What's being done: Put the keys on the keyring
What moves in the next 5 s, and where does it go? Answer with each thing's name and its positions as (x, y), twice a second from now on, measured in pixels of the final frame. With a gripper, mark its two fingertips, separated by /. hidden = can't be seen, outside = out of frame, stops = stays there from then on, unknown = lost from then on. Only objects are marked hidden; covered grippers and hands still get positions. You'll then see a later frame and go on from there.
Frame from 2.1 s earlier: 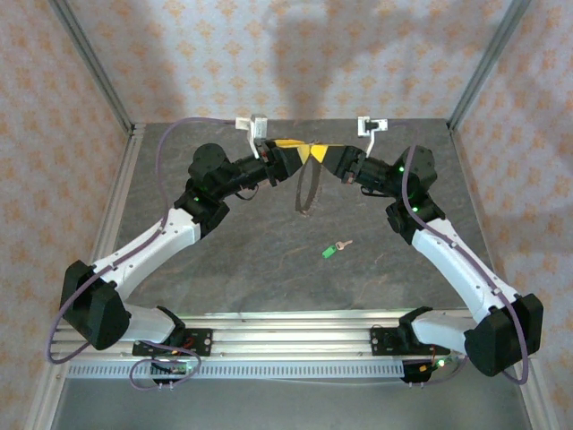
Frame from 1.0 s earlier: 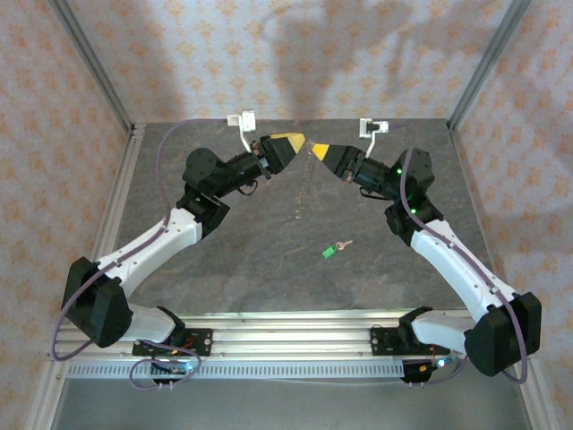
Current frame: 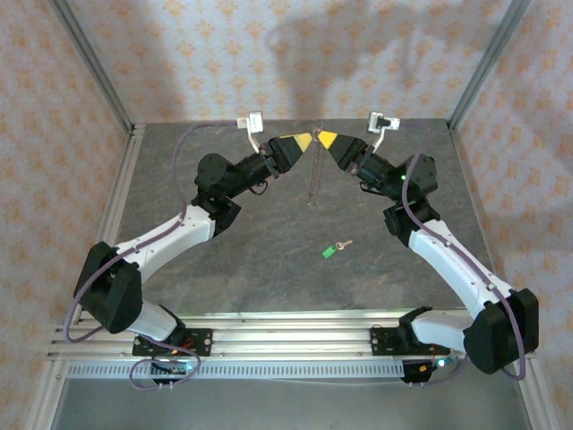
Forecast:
metal disc with keyrings: (316, 171) (314, 173) (313, 172) (315, 172) (320, 173) (317, 175) (300, 195) (289, 204) stops
robot's left gripper: (309, 135)/(310, 136) (313, 132)/(314, 133) (314, 132)/(315, 133) (315, 133)/(315, 133) (317, 134)/(317, 134) (319, 137)/(319, 137) (307, 166)/(307, 166) (286, 175)/(286, 175) (279, 174)/(279, 174) stops
robot's right gripper: (321, 135)/(321, 135) (319, 135)/(319, 135) (320, 135)/(320, 135) (320, 135)/(320, 135) (321, 134)/(321, 134) (323, 136)/(324, 137) (355, 157)/(360, 162) (341, 232)/(353, 240) (345, 249)/(356, 257) (335, 240)/(343, 247) (333, 239)/(340, 244)

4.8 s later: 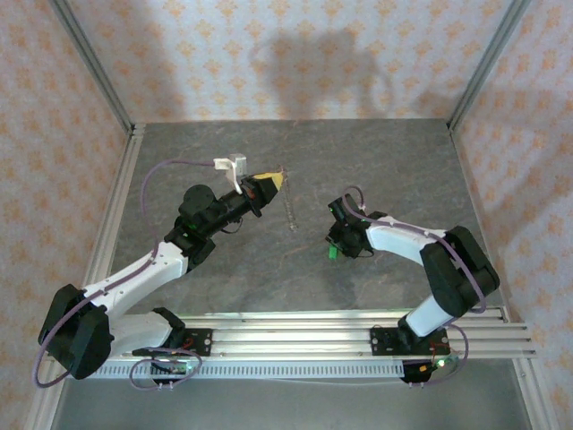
key with green tag: (335, 247) (334, 246) (334, 245) (334, 245) (334, 245) (334, 245) (334, 245) (334, 246) (335, 244) (336, 228) (346, 184)
robot's left gripper: (280, 175)/(280, 175) (280, 175)/(280, 175) (279, 175)/(279, 175) (278, 174)/(278, 174) (278, 175)/(278, 175) (278, 174)/(278, 174) (278, 174)/(278, 174) (278, 174)/(278, 174) (278, 175)/(278, 175) (279, 175)/(279, 175) (292, 164)/(292, 164)
robot's right gripper: (333, 239)/(341, 245) (333, 239)/(338, 243) (338, 235)/(346, 240) (333, 233)/(341, 237) (332, 235)/(339, 238) (332, 237)/(339, 240) (332, 236)/(339, 239) (334, 238)/(338, 240) (336, 239)/(336, 239) (338, 219)/(338, 219) (355, 178)/(355, 178)

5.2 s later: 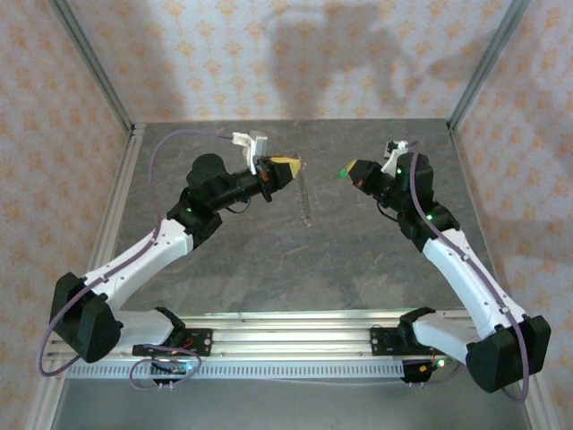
metal disc with keyrings: (303, 194) (310, 191) (316, 199) (320, 198) (321, 197) (321, 196) (321, 194) (321, 193) (318, 190) (316, 185) (318, 178)
key with green tag: (346, 171) (346, 164) (341, 168) (334, 170) (329, 168) (330, 168) (331, 168) (331, 172) (330, 174) (327, 168) (325, 157)
robot's left gripper: (298, 162)/(298, 162) (309, 159)/(309, 159) (315, 163)/(315, 163) (319, 162)/(320, 162) (322, 163)/(322, 163) (323, 163)/(323, 163) (323, 163)/(323, 163) (323, 160)/(323, 160) (323, 157)/(323, 157) (322, 153)/(322, 153) (316, 141)/(316, 141)
robot's right gripper: (351, 166)/(351, 166) (350, 154)/(350, 154) (347, 155)/(348, 155) (335, 159)/(335, 159) (331, 158)/(331, 158) (333, 158)/(333, 158) (336, 158)/(337, 158) (333, 164)/(333, 164) (330, 165)/(330, 165) (348, 159)/(352, 159) (356, 132)/(359, 135)

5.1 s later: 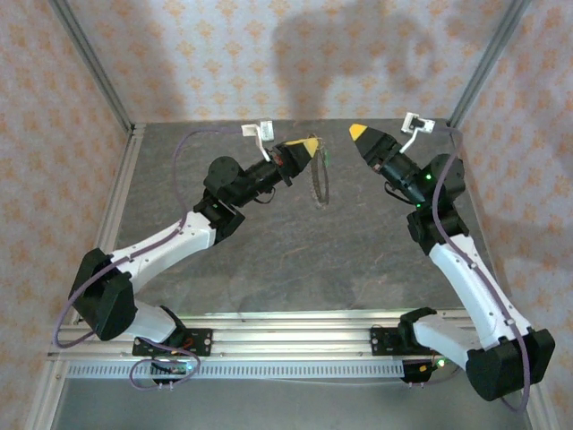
metal disc with keyrings: (319, 176) (315, 173) (314, 171) (306, 171) (294, 171) (303, 170) (311, 170) (313, 159) (306, 168) stops
robot's left gripper: (315, 140)/(315, 140) (311, 132)/(312, 132) (311, 132)/(311, 132) (312, 132)/(312, 132) (312, 132)/(312, 132) (312, 133)/(312, 133) (294, 121)/(303, 124) (290, 112)/(298, 117) (300, 120)/(305, 124) (305, 126)/(309, 128) (312, 131)/(313, 132)
robot's right gripper: (353, 127)/(355, 130) (328, 128)/(330, 130) (322, 131)/(323, 132) (319, 135)/(320, 136) (320, 137)/(320, 137) (320, 137)/(320, 137) (329, 137)/(329, 137) (323, 127)/(323, 128) (316, 134)/(316, 134) stops

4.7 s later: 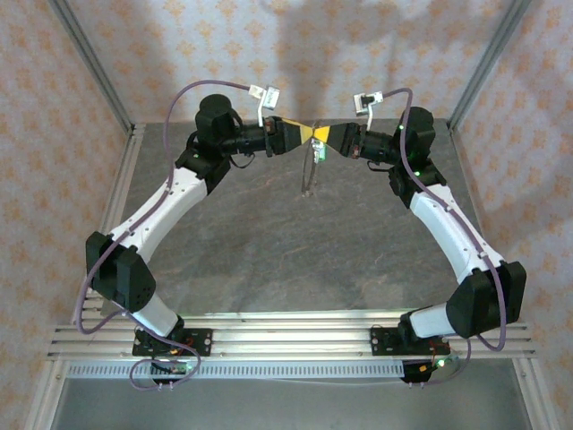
metal disc with keyrings: (310, 165) (306, 170) (301, 168) (297, 165) (298, 163) (302, 161) stops
key with green tag: (320, 150) (320, 151) (317, 146) (314, 140) (313, 139) (315, 140) (315, 140) (314, 140) (312, 141) stops
robot's left gripper: (308, 128)/(311, 130) (312, 131)/(312, 131) (311, 127)/(311, 127) (307, 127)/(307, 127) (304, 125)/(304, 125) (302, 123)/(302, 123) stops
robot's right gripper: (316, 134)/(316, 134) (317, 133)/(317, 133) (319, 146)/(319, 146) (308, 151)/(308, 151) (310, 156)/(312, 158) (343, 131)/(345, 133) (321, 115)/(323, 118) (314, 118)/(315, 121) (312, 123)/(313, 125) (308, 123)/(309, 124) (307, 122)/(307, 122)

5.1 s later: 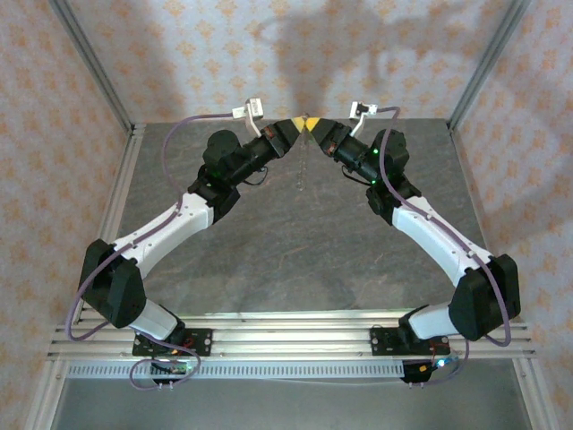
metal disc with keyrings: (303, 157) (302, 158) (305, 158) (295, 168) (299, 181) (303, 195) (312, 211) (312, 211) (311, 211) (287, 216) (287, 216)
key with green tag: (309, 139) (307, 140) (315, 137) (310, 145) (309, 160) (309, 176) (323, 187) (329, 191) (329, 191) (311, 197) (310, 197)
robot's left gripper: (302, 121)/(302, 121) (299, 123)/(301, 122) (281, 117)/(289, 114) (290, 121)/(297, 120) (293, 131)/(299, 130) (287, 157)/(294, 155) (286, 166)/(293, 164) (291, 174)/(299, 172) stops
robot's right gripper: (307, 122)/(307, 122) (305, 123)/(305, 123) (315, 124)/(315, 124) (309, 130)/(309, 130) (309, 135)/(309, 135) (305, 164)/(305, 164) (304, 177)/(304, 177) (333, 190)/(340, 197) (330, 198)/(336, 204) (302, 210)/(308, 215) (321, 183)/(329, 188)

